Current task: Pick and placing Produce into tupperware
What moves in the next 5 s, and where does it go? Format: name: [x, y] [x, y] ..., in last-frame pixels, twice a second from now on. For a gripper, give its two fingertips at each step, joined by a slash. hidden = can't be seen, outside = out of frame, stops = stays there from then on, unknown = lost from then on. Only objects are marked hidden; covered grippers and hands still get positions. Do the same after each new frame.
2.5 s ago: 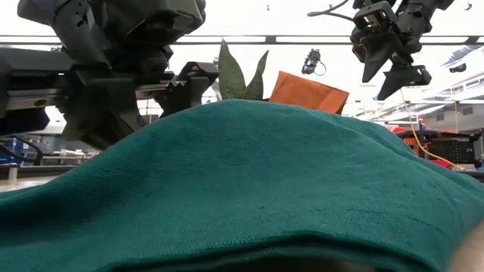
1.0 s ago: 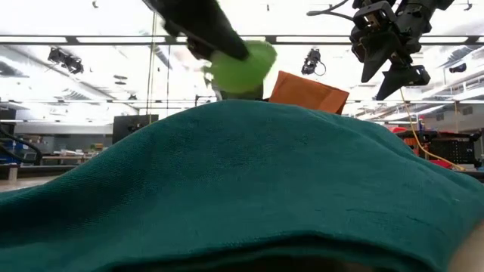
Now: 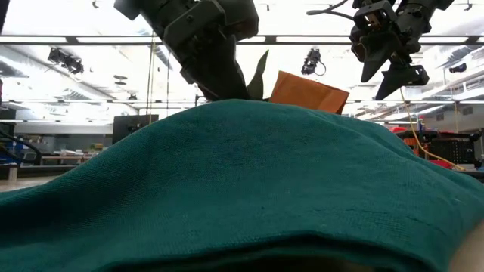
robot's left gripper: [252, 120]/[253, 113] [265, 104]/[274, 89] [297, 3]/outside [249, 3]/outside [203, 34]/[212, 25] [204, 78]/[209, 67] [202, 99]/[206, 87] [204, 98]/[209, 86] [205, 98]/[209, 86] [205, 98]/[209, 86] [209, 96]/[213, 85]
robot's right gripper: [365, 83]/[376, 97] [366, 81]/[377, 95] [384, 72]/[393, 86] [386, 74]/[392, 86] [366, 66]/[371, 80] [350, 82]/[363, 94] [350, 93]/[365, 103] [348, 109]/[363, 118] [330, 112]/[343, 120] [315, 115]/[325, 125] [312, 112]/[322, 123]

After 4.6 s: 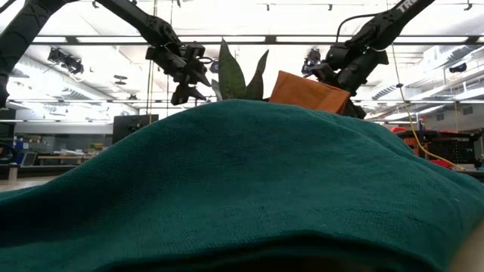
robot's left gripper: [205, 98]/[209, 86] [211, 96]/[215, 84] [214, 96]/[218, 83] [211, 97]/[216, 85] [211, 97]/[216, 85] [211, 97]/[216, 85] [211, 98]/[216, 86] [211, 98]/[215, 87] [208, 102]/[212, 92] [206, 104]/[210, 94] [205, 104]/[209, 95]
robot's right gripper: [313, 113]/[322, 123] [312, 114]/[322, 124] [293, 114]/[304, 126] [294, 129]/[305, 141] [286, 139]/[298, 150] [285, 147]/[299, 160] [281, 149]/[299, 166] [281, 156]/[296, 170] [287, 175]/[299, 182] [290, 173]/[296, 176] [296, 134]/[303, 139]

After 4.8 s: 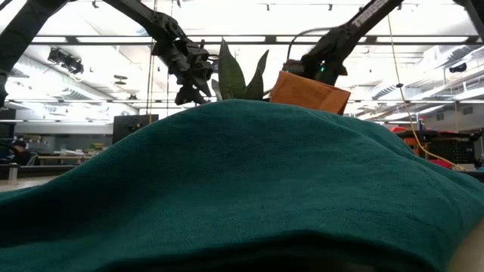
green bell pepper: hidden hidden [338, 48] [343, 25] [311, 49] [279, 74] [271, 84] [269, 91] [267, 98] [268, 102] [272, 100]
robot's left gripper: [205, 104]/[209, 95] [205, 104]/[209, 96] [206, 104]/[210, 95] [209, 104]/[212, 95] [210, 103]/[213, 95] [210, 103]/[213, 95] [213, 89]/[215, 80] [190, 8]/outside outside [162, 24]/[155, 12] [160, 20]/[152, 8]
robot's right gripper: [293, 152]/[299, 156] [303, 105]/[310, 111] [327, 50]/[329, 61] [364, 5]/[360, 24] [309, 44]/[306, 63] [271, 88]/[272, 97] [269, 107]/[269, 115] [267, 110]/[268, 117] [264, 112]/[266, 119] [267, 115]/[268, 120] [269, 115]/[268, 120]

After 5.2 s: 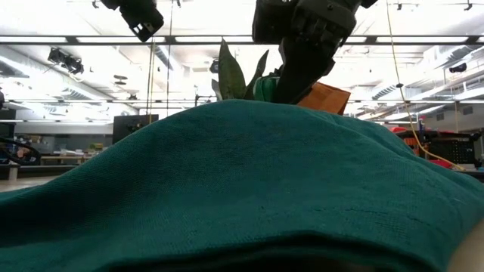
green bell pepper: [274, 99] [275, 107] [276, 119] hidden hidden hidden hidden hidden hidden hidden hidden
robot's left gripper: [160, 20]/[152, 8] [159, 20]/[152, 9] [159, 21]/[152, 9] [159, 21]/[152, 9] [159, 20]/[152, 9] [159, 21]/[152, 9] outside outside [142, 10]/[142, 10] [142, 14]/[142, 14] [123, 4]/[123, 3]
robot's right gripper: [273, 113]/[271, 119] [276, 122]/[273, 128] [275, 138]/[271, 143] [279, 154]/[275, 157] [288, 154]/[281, 158] [296, 93]/[291, 102] [314, 59]/[314, 61] [329, 83]/[330, 85] stops

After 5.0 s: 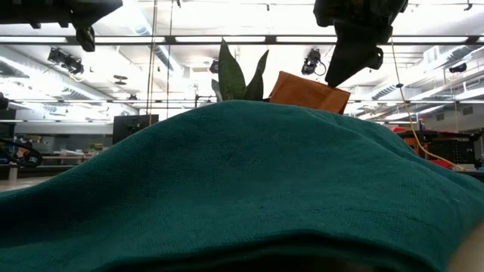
robot's left gripper: [123, 4]/[123, 3] [125, 7]/[125, 7] [128, 22]/[128, 21] [130, 38]/[130, 38] stops
robot's right gripper: [329, 83]/[330, 85] [329, 83]/[330, 85] [329, 83]/[330, 85] [336, 79]/[338, 81] [374, 56]/[374, 56] [376, 74]/[376, 74] [393, 66]/[393, 66] [389, 44]/[389, 44] [387, 44]/[387, 44] [384, 55]/[384, 55] [383, 68]/[383, 68]

